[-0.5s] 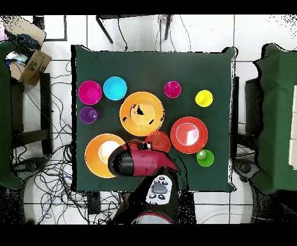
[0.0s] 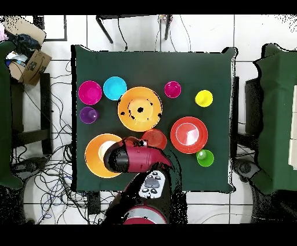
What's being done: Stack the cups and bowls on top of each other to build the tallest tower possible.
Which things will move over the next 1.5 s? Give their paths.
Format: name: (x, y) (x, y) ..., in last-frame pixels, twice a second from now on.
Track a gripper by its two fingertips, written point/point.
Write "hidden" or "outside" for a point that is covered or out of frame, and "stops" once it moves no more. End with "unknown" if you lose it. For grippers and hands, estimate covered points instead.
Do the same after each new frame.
small red bowl: (154, 141) (148, 141) (146, 143) (147, 143)
gripper: (145, 141)/(145, 141) (140, 139)/(140, 139) (135, 142)/(135, 142) (134, 145)/(134, 145)

